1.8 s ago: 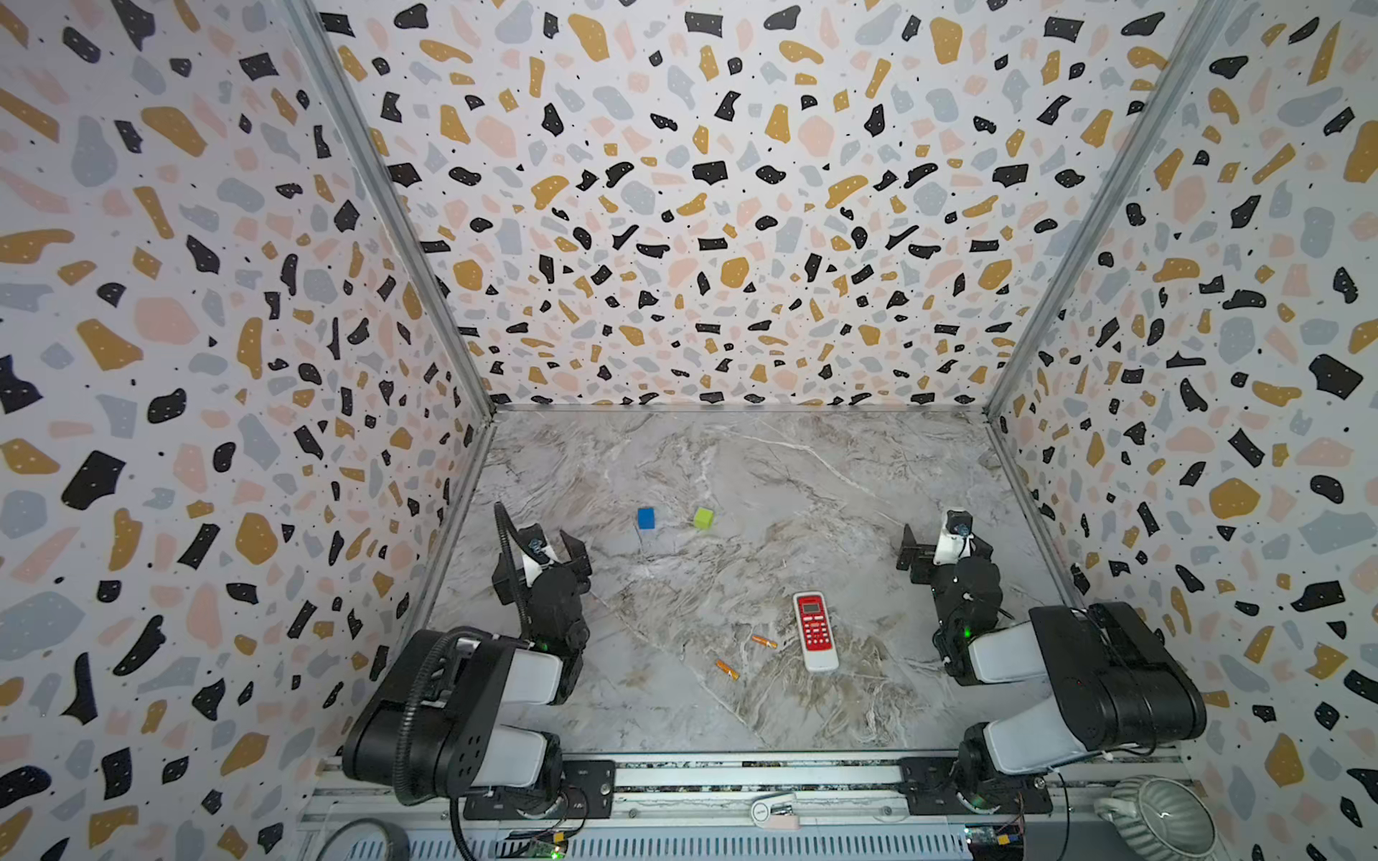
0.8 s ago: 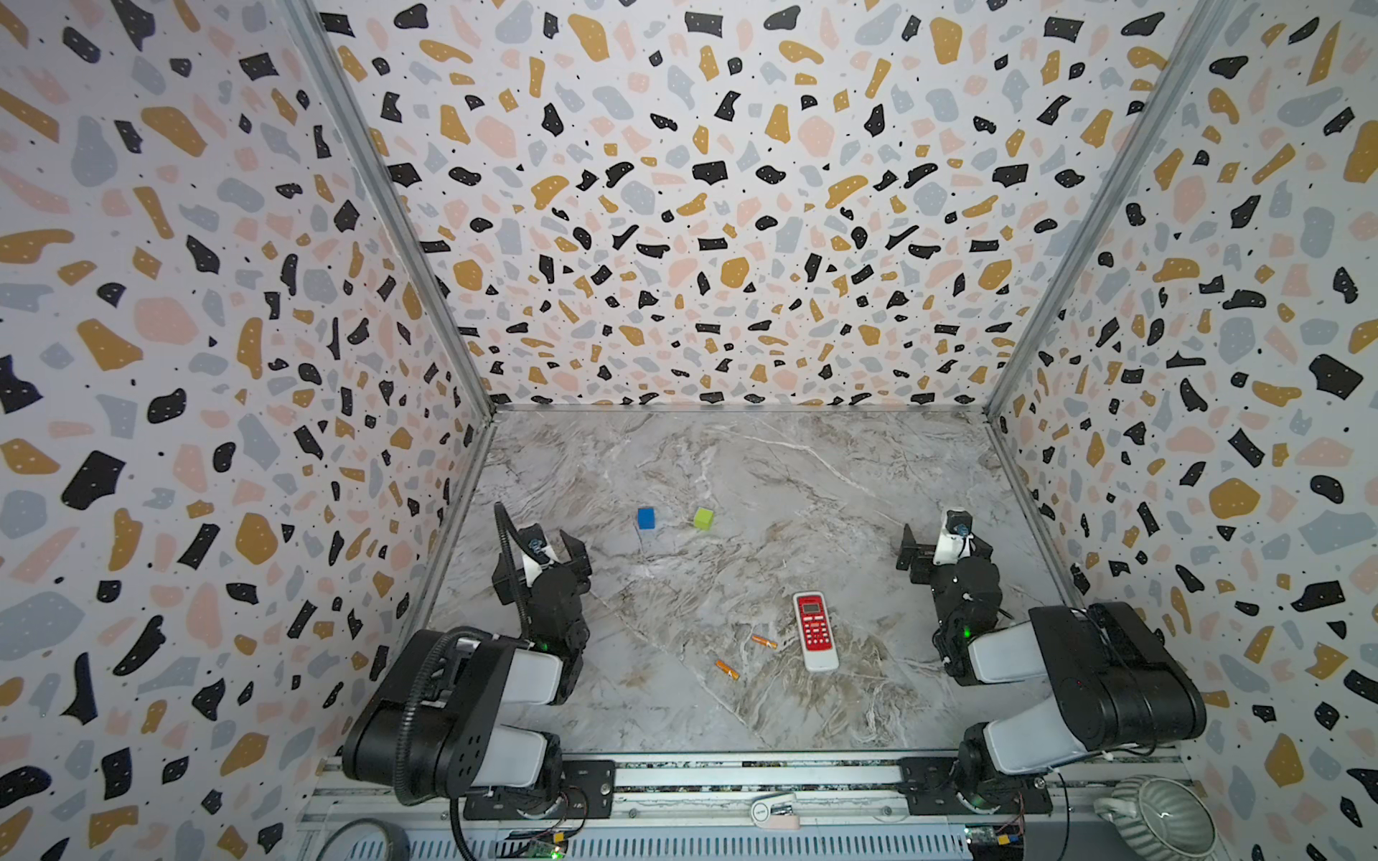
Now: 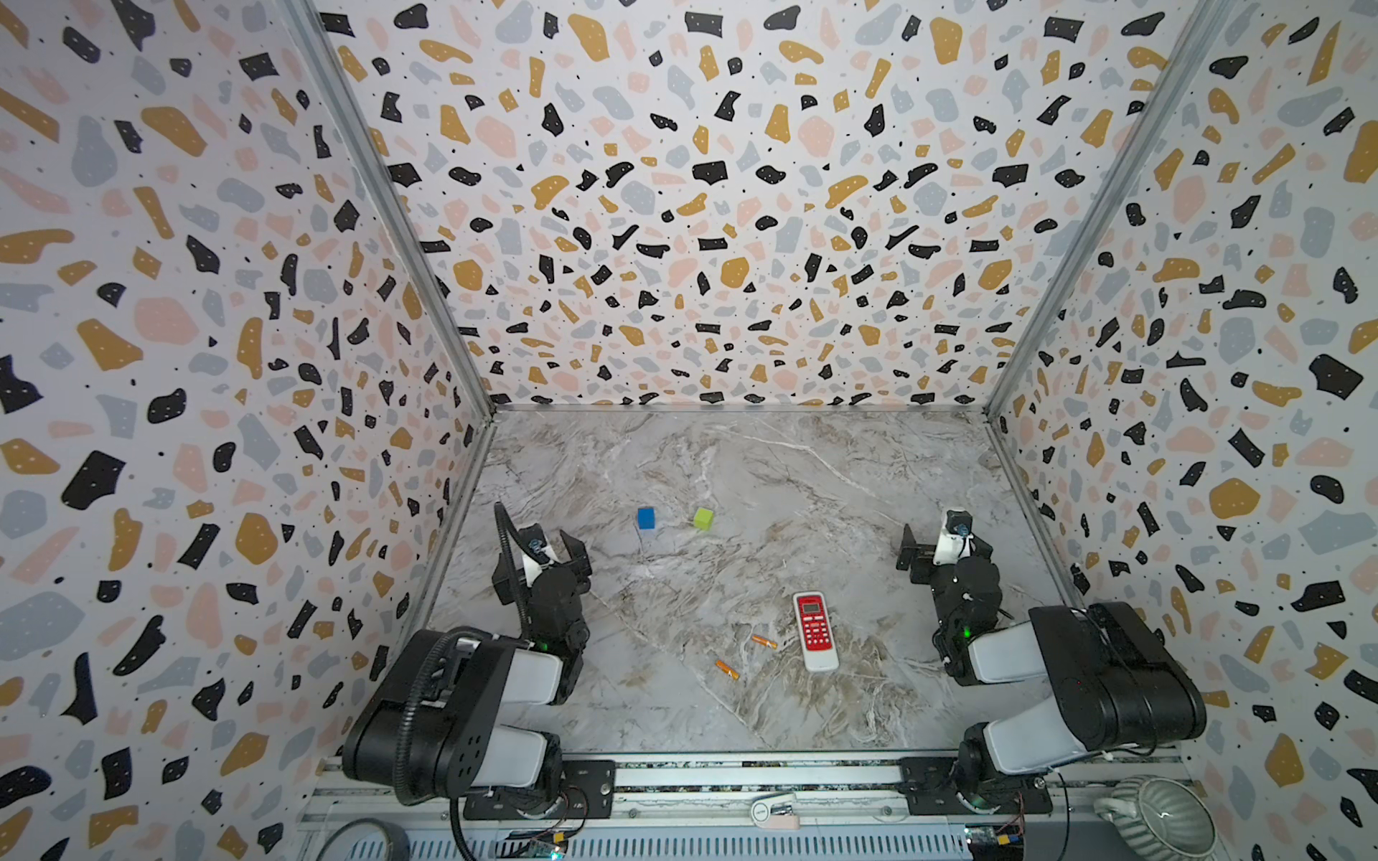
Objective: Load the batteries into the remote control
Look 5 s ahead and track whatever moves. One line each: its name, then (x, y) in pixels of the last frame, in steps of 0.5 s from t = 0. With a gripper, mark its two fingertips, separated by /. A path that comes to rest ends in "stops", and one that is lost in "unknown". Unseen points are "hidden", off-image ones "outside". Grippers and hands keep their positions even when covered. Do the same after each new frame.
red and white remote control: (814, 631) (814, 631) (814, 631) (814, 631) (814, 631) (814, 631) (814, 631) (814, 631) (812, 631) (810, 629) (805, 600)
robot's left gripper: (501, 553)/(557, 531) (501, 553)/(557, 531) (502, 552)/(557, 531) (521, 509)/(577, 489) (591, 543)/(645, 530) (651, 589)/(698, 587) (680, 592)/(728, 595) (683, 591)/(732, 597) (679, 587)/(728, 595) (679, 585)/(728, 593) (704, 570)/(750, 581)
robot's right gripper: (908, 527)/(964, 531) (908, 527)/(964, 531) (908, 527)/(963, 530) (897, 493)/(955, 498) (819, 561)/(868, 544) (800, 598)/(844, 576) (793, 626)/(839, 604) (795, 642)/(842, 620) (803, 646)/(838, 630) (806, 645)/(834, 632) (804, 615)/(832, 604)

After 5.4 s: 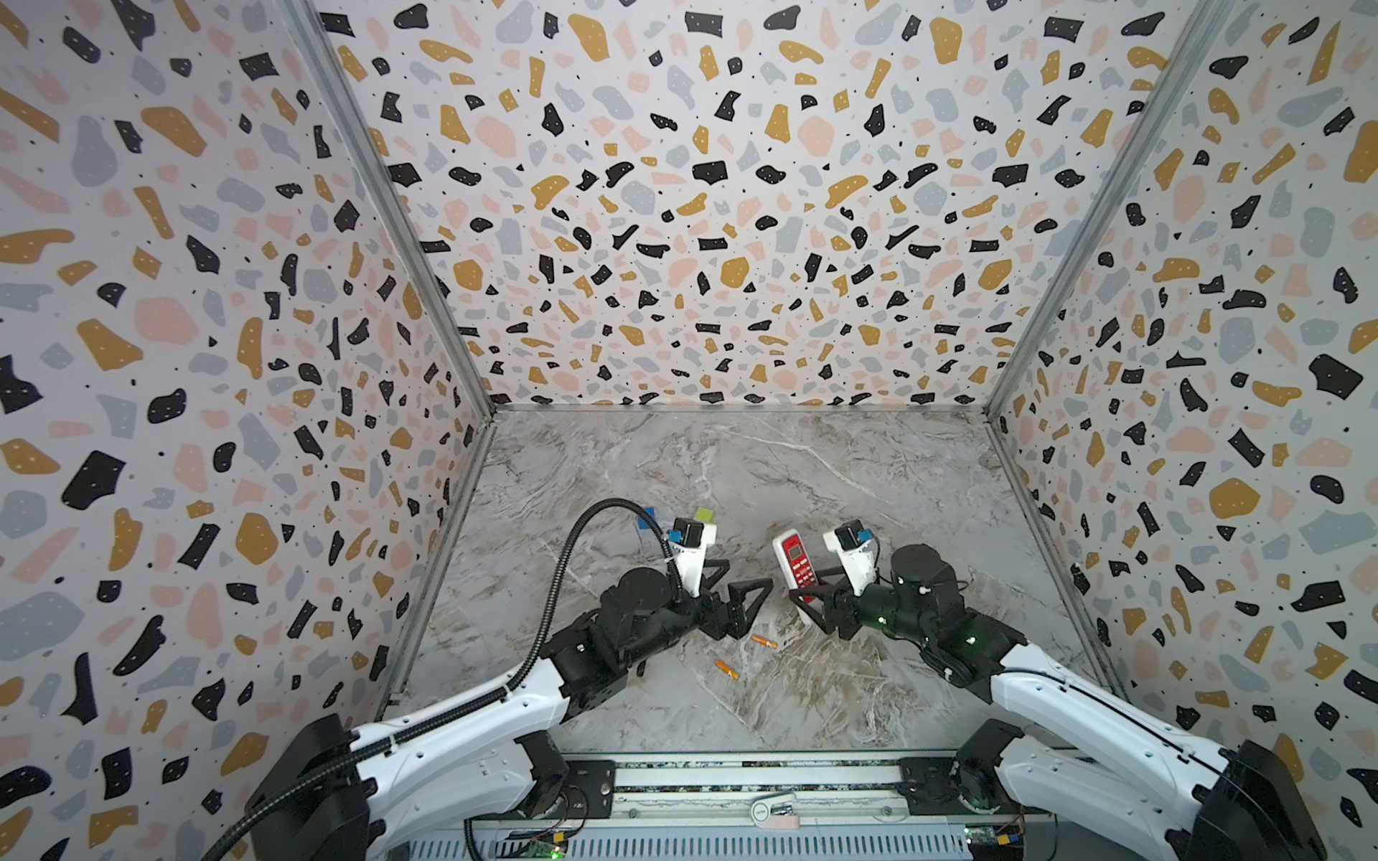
red and white remote control: (801, 575) (785, 573) (777, 588) (775, 592) (772, 589) (765, 573) (760, 564) (755, 561) (762, 554) (769, 554) (760, 571)
robot's left gripper: (732, 564)/(771, 583) (754, 555)/(787, 582) (778, 560)/(800, 594) (786, 568)/(799, 593) (784, 565)/(797, 587) (766, 541)/(787, 547) (750, 541)/(770, 534) (745, 544)/(764, 534) (730, 553)/(766, 538) (721, 541)/(765, 558) (747, 551)/(778, 573)
robot's right gripper: (791, 594)/(810, 577) (782, 599)/(789, 573) (784, 615)/(782, 583) (782, 623)/(776, 591) (779, 620)/(774, 589) (774, 606)/(784, 558) (766, 585)/(787, 550) (761, 581)/(769, 568) (769, 576)/(776, 567) (774, 581)/(777, 572) (773, 596)/(774, 587)

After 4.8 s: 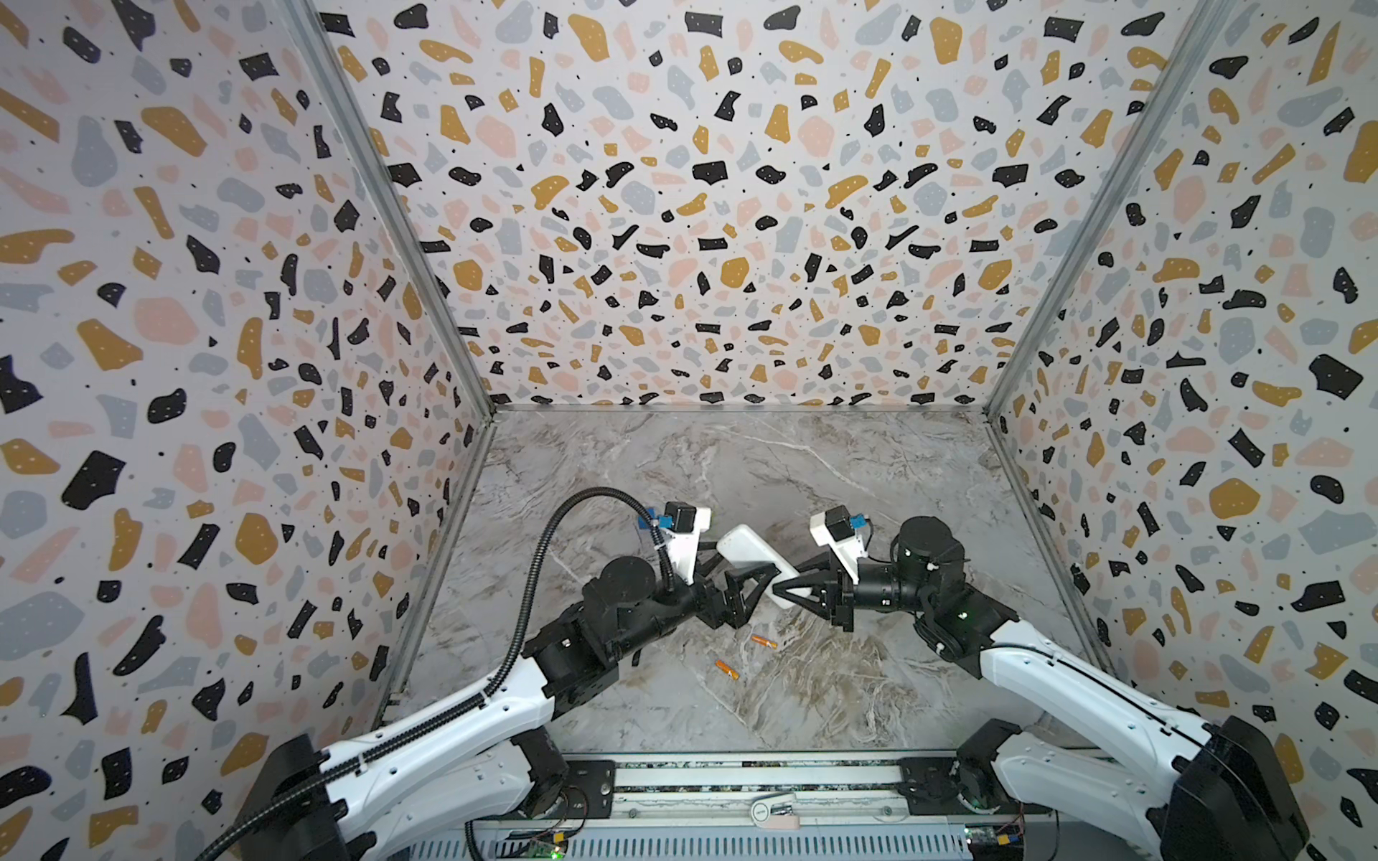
red and white remote control: (760, 566) (760, 578) (759, 582) (743, 573) (733, 574) (734, 573) (736, 573) (738, 573) (742, 576) stops
robot's left gripper: (733, 546)/(773, 569) (758, 556)/(777, 572) (773, 563)/(779, 570) (745, 551)/(750, 553) (726, 551)/(731, 551) (734, 554)/(738, 553) (739, 557)/(743, 556) (737, 556)/(741, 554) (736, 557)/(740, 555) (737, 565)/(741, 564) (738, 570)/(742, 568)
robot's right gripper: (773, 589)/(775, 580) (774, 601)/(774, 592) (779, 604)/(776, 591) (788, 573)/(793, 550) (775, 581)/(785, 572) (763, 583)/(772, 579) (761, 582)/(767, 580) (765, 578)/(769, 578) (771, 580)/(775, 580) (779, 585)/(781, 585) (785, 587)/(786, 587)

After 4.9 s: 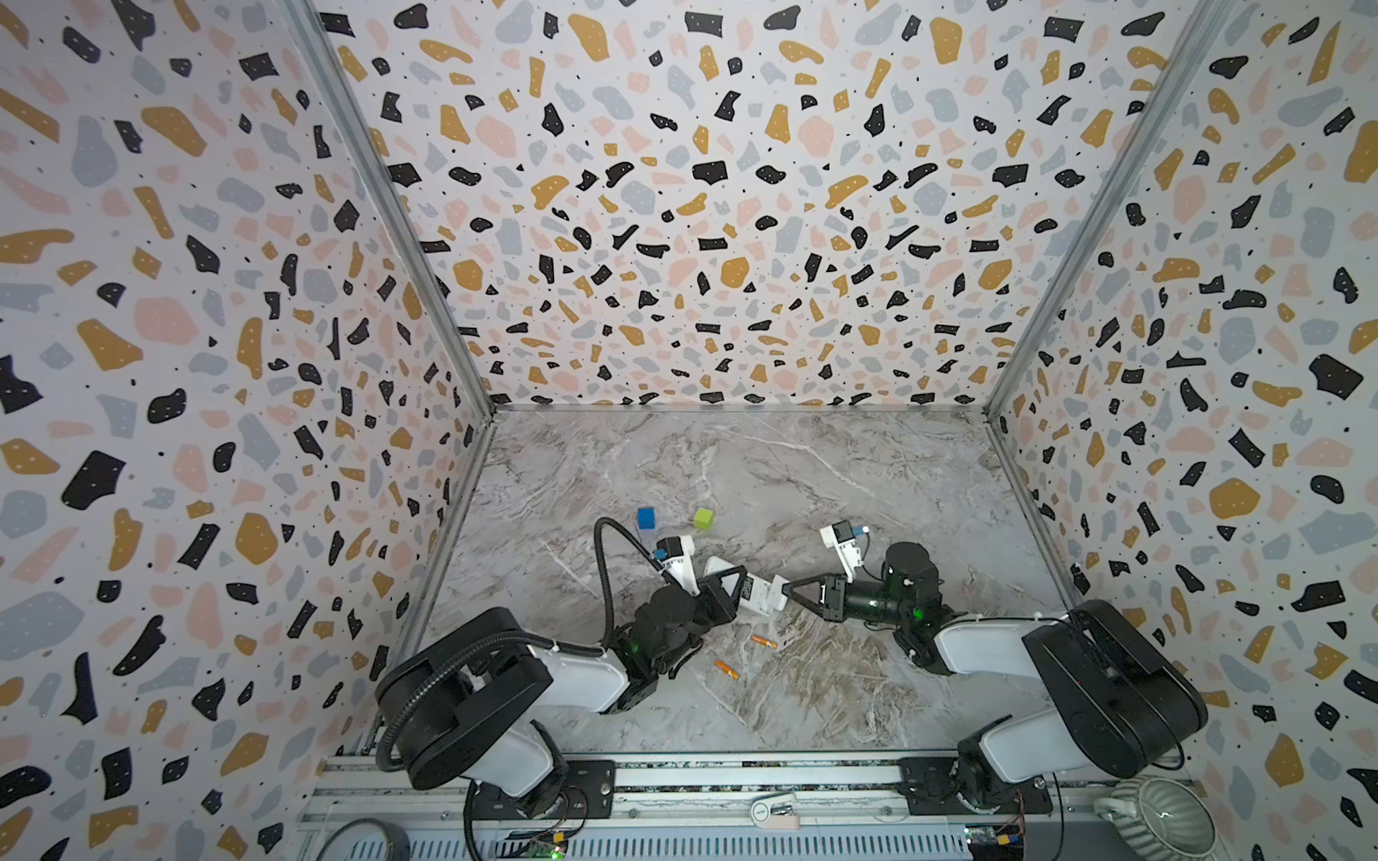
red and white remote control: (745, 588) (727, 584) (714, 583) (710, 586) (707, 590) (705, 598) (701, 605) (698, 609) (695, 612) stops
white battery cover: (773, 601) (781, 606) (788, 610) (793, 614) stops
robot's left gripper: (737, 569)/(742, 567) (724, 566)/(729, 564) (711, 567)/(716, 565) (709, 571)/(714, 569) (708, 573)/(713, 571) (707, 580)/(712, 578) (706, 589)/(711, 587) (695, 592)/(708, 587) (679, 601)/(696, 594) (664, 611)/(688, 599) (653, 614)/(680, 601)
robot's right gripper: (784, 587)/(786, 587) (790, 591)/(791, 591) (790, 610)/(792, 609) (800, 607)/(804, 607) (807, 604)/(823, 605) (790, 607)/(817, 600) (787, 605)/(816, 594) (789, 600)/(819, 589) stops

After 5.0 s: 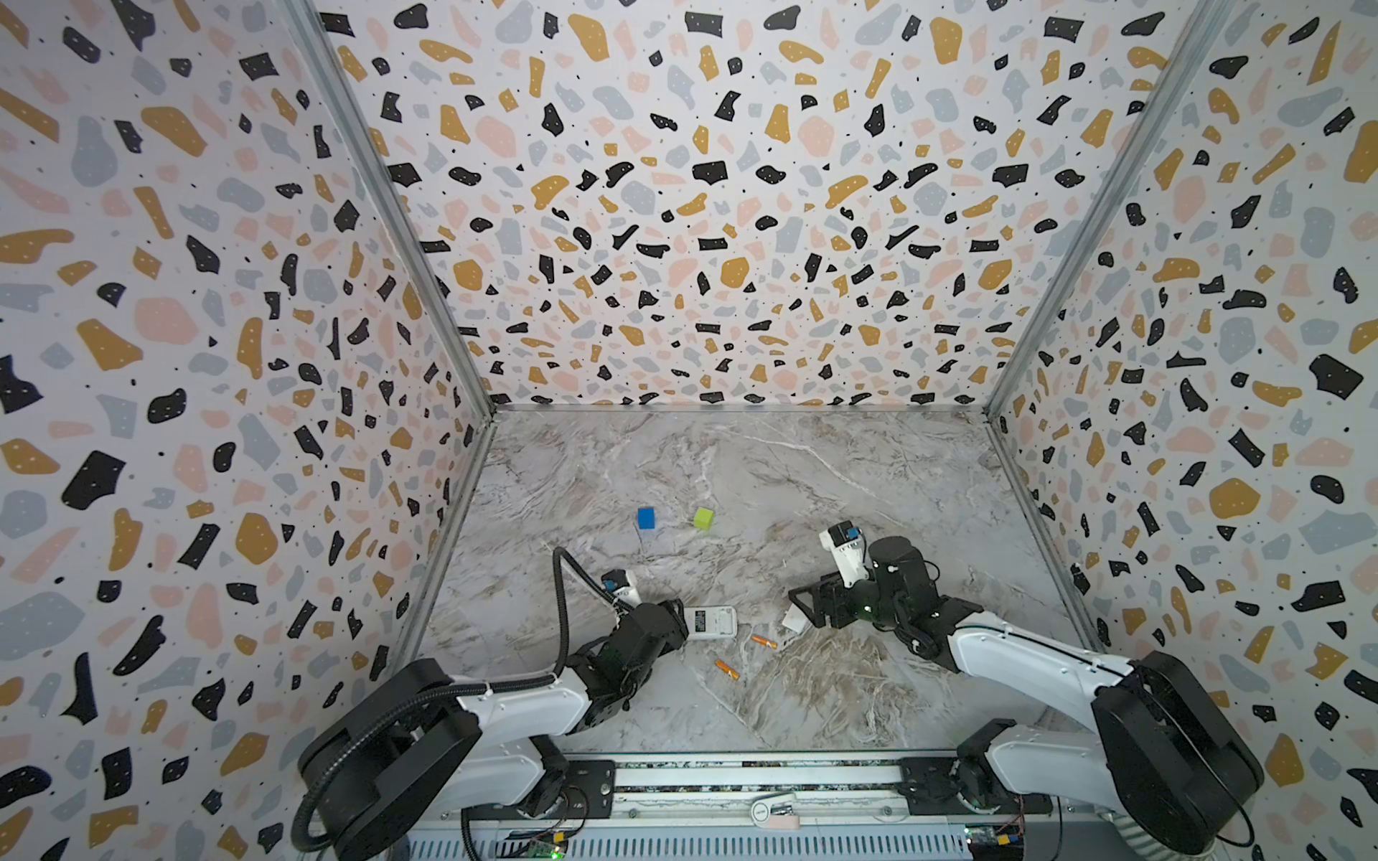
robot's right gripper: (790, 595)/(820, 582) (774, 619)/(802, 597) (766, 638)/(786, 617) (750, 644)/(765, 625) (742, 648)/(756, 630) (734, 665)/(745, 647) (732, 675)/(742, 659) (726, 677)/(736, 662) stops

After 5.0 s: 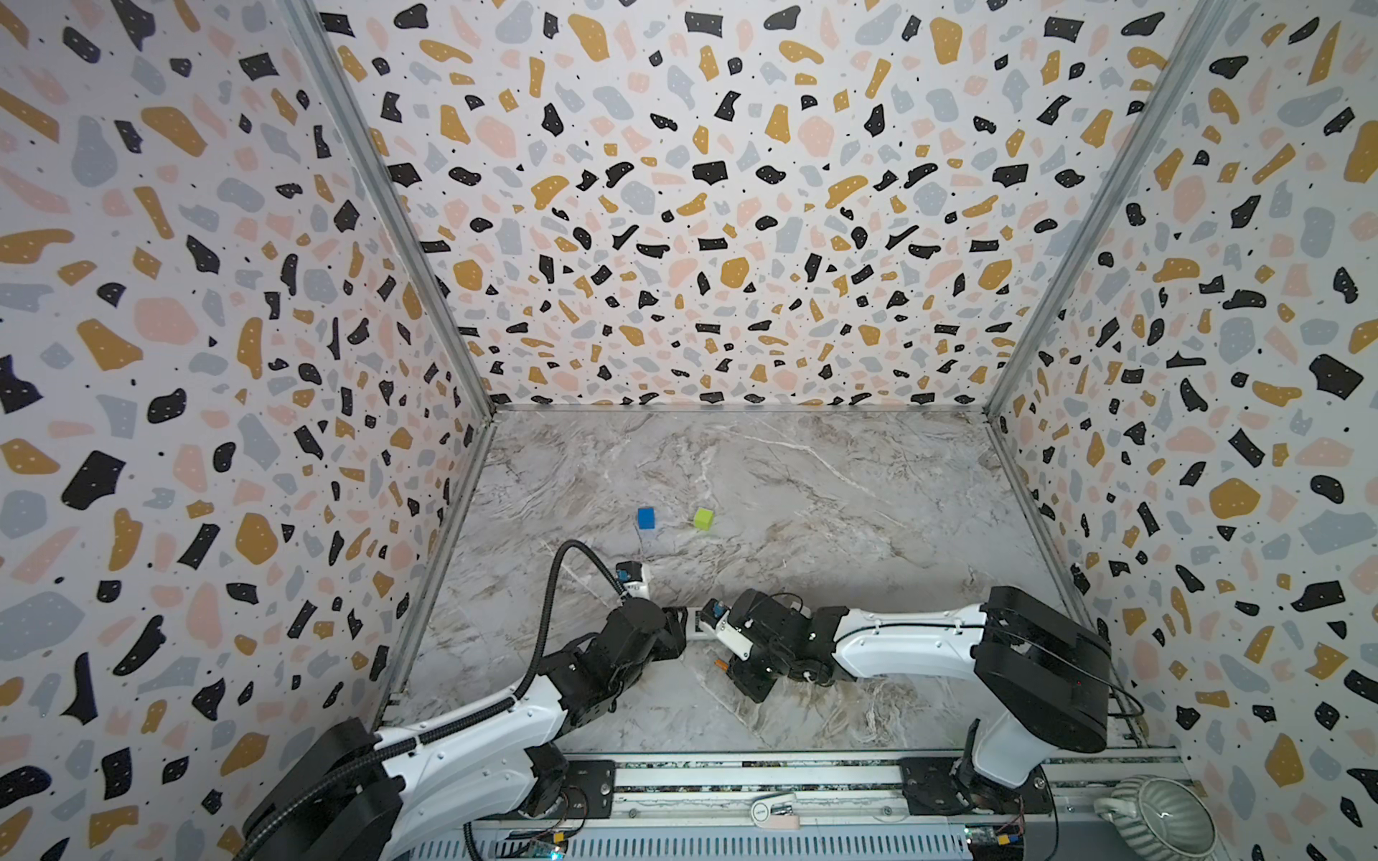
orange battery: (726, 669) (729, 638) (732, 607) (729, 605) (726, 603) (726, 603) hidden hidden hidden hidden hidden
robot's left gripper: (660, 613)/(685, 609) (676, 609)/(700, 606) (706, 595)/(730, 596) (718, 592)/(735, 591) (725, 589)/(728, 589) (724, 592)/(727, 591) (722, 578)/(726, 578) (721, 599)/(725, 599) stops
robot's right gripper: (730, 674)/(733, 669) (741, 655)/(744, 650) (733, 611)/(737, 608) (728, 609)/(732, 606) (727, 609)/(730, 606) (723, 616)/(737, 601) (748, 608)/(766, 594) (753, 616)/(771, 602) (756, 610)/(775, 597) stops

